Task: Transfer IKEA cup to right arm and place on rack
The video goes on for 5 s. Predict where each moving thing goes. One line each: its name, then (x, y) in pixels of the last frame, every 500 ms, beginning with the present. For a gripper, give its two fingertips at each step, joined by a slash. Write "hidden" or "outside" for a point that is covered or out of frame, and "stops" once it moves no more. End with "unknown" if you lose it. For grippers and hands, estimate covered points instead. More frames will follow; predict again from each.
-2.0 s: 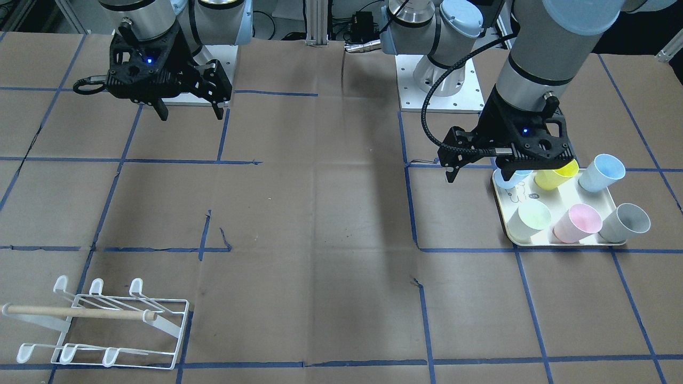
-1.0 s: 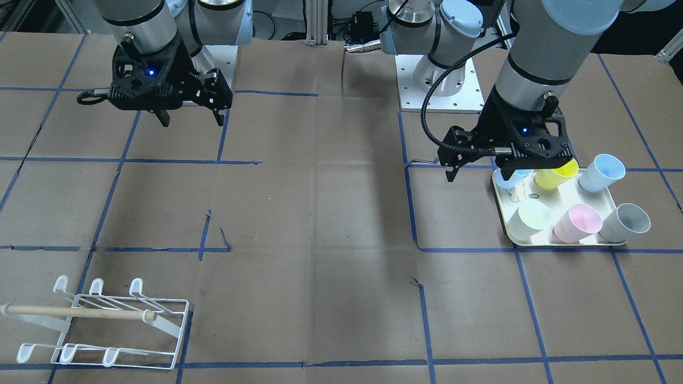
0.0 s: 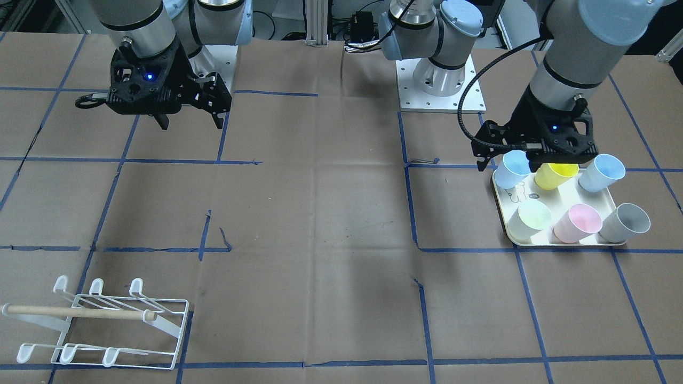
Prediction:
pale greenish-white cup: (529, 220) (529, 220) (529, 220) (529, 220) (529, 220) (529, 220) (535, 220) (554, 218) (573, 216) (574, 222) (566, 229)
robot's left gripper: (529, 169)/(482, 168) (568, 170)/(525, 168) (555, 193)/(516, 190) (538, 213)/(501, 211) (532, 213)/(497, 211) (532, 213)/(497, 211) (520, 215)/(508, 214) (527, 213)/(526, 213) (556, 207)/(554, 208) (577, 200)/(576, 200) (557, 217)/(555, 216)
robot's right gripper: (219, 125)/(170, 126) (220, 126)/(171, 127) (220, 126)/(171, 127) (220, 125)/(171, 126) (220, 125)/(171, 126) (220, 126)/(171, 126) (221, 126)/(172, 127) (220, 126)/(171, 127) (223, 126)/(174, 127) (232, 151)/(186, 150) (244, 176)/(210, 176)

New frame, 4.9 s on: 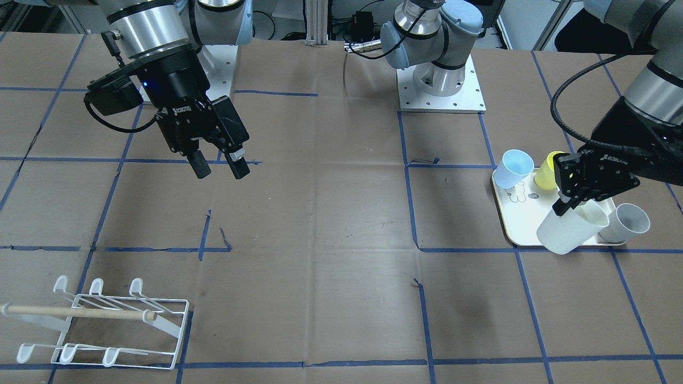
pale greenish-white cup: (572, 228) (516, 236) (459, 245) (403, 253) (355, 236) (332, 223) (318, 213) stops
robot's left gripper: (559, 213)/(557, 213) (526, 240)/(525, 239) (457, 231)/(456, 229) (391, 230)/(390, 228) (352, 213)/(351, 211) (322, 193)/(321, 192) stops
robot's right gripper: (240, 176)/(205, 175) (241, 168)/(234, 174) (243, 158)/(243, 169) (279, 153)/(274, 162) (282, 152)/(277, 160) (285, 174)/(281, 175) (288, 195)/(283, 192) (290, 210)/(285, 205) (294, 217)/(288, 211) (309, 224)/(302, 217) (316, 229)/(307, 220)

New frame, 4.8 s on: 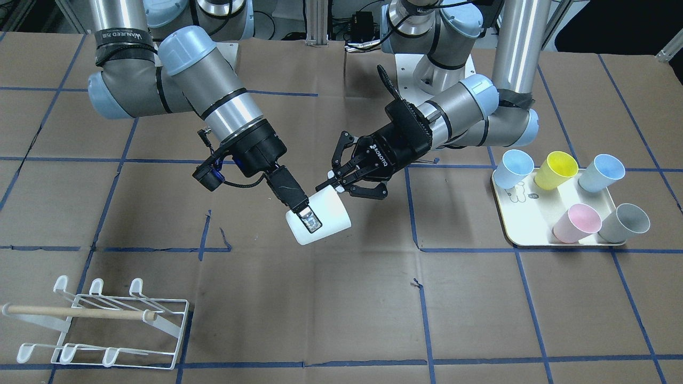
pale greenish-white cup: (319, 215) (319, 215) (319, 216) (319, 217) (315, 219) (243, 260) (171, 302) (137, 336) (118, 354) (102, 357) (100, 359)
robot's left gripper: (318, 194)/(317, 193) (318, 195)/(317, 193) (320, 198)/(318, 195) (332, 215)/(315, 189) (360, 226)/(325, 184) (410, 244)/(369, 205) (457, 282)/(410, 256) (495, 289)/(445, 283) (491, 224)/(442, 224) (488, 167)/(439, 166) (489, 152)/(441, 153)
robot's right gripper: (316, 227)/(307, 219) (316, 231)/(308, 222) (317, 232)/(311, 226) (318, 232)/(311, 225) (314, 236)/(307, 230) (280, 263)/(263, 263) (190, 307)/(151, 310) (135, 377)/(79, 383) outside (101, 379)/(54, 380) (113, 368)/(67, 370)

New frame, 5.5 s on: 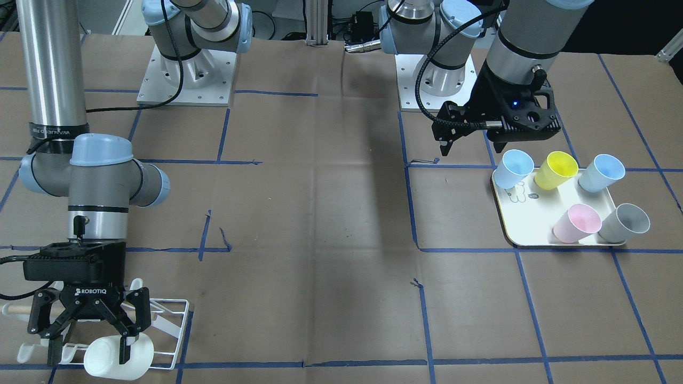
robot's left gripper: (494, 150)/(446, 153) (494, 150)/(445, 153) (494, 150)/(445, 153) (494, 150)/(445, 153) (494, 150)/(445, 153) (499, 145)/(452, 147) (532, 138)/(491, 139) (540, 145)/(502, 145) (527, 153)/(493, 153) (515, 159)/(483, 158) (511, 162)/(487, 161)
robot's right gripper: (121, 362)/(56, 364) (111, 359)/(43, 361) (147, 330)/(94, 333) (229, 288)/(186, 298) (286, 258)/(252, 272) (321, 237)/(288, 253) (321, 232)/(291, 246) stops

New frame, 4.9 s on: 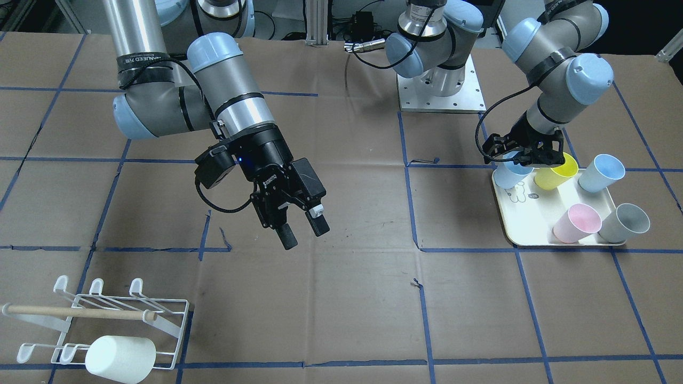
light blue cup: (513, 170) (519, 170) (553, 167) (568, 184) (537, 227) (506, 270) (459, 283) (408, 279) (372, 276) (345, 274) (344, 273)
robot's left gripper: (513, 161)/(486, 161) (502, 163)/(500, 163) (538, 159)/(537, 159) (585, 154)/(583, 154) (567, 194)/(566, 194) (519, 244)/(517, 243) (437, 260)/(436, 258) (371, 249)/(369, 247) (346, 250)/(345, 248) stops
robot's right gripper: (321, 233)/(293, 245) (307, 239)/(280, 251) (274, 245)/(252, 255) (241, 236)/(224, 245) (243, 233)/(226, 242) (243, 234)/(227, 242) (243, 234)/(230, 242) (243, 234)/(232, 241) (250, 230)/(243, 236) (269, 224)/(263, 229) (303, 227)/(292, 233)

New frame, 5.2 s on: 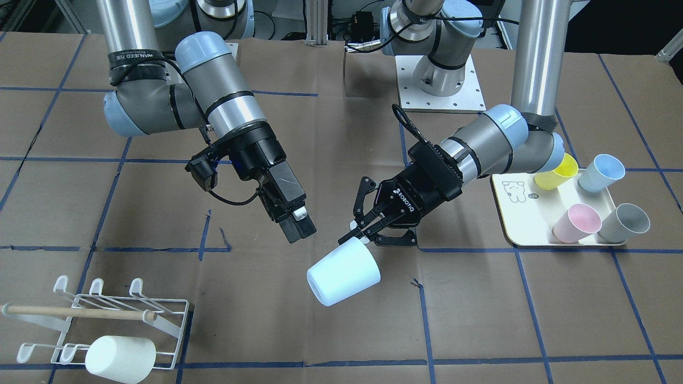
light blue cup: (344, 272) (341, 271) (339, 270) (339, 270) (339, 270) (339, 270) (339, 269) (328, 274) (274, 296) (219, 319) (171, 339)
robot's left gripper: (341, 247)/(340, 246) (338, 245)/(336, 244) (337, 245)/(336, 243) (337, 245)/(336, 243) (337, 245)/(336, 243) (337, 245)/(336, 243) (341, 249)/(334, 240) (362, 264)/(333, 226) (416, 269)/(377, 225) (478, 313)/(429, 273) (523, 373)/(463, 351)
robot's right gripper: (308, 234)/(297, 239) (318, 251)/(309, 252) (324, 271)/(316, 268) (338, 279)/(328, 275) (345, 281)/(334, 277) (346, 283)/(337, 280) (347, 284)/(338, 281) (347, 283)/(338, 281) (345, 285)/(336, 282) (292, 314)/(286, 311) (184, 355)/(158, 359)

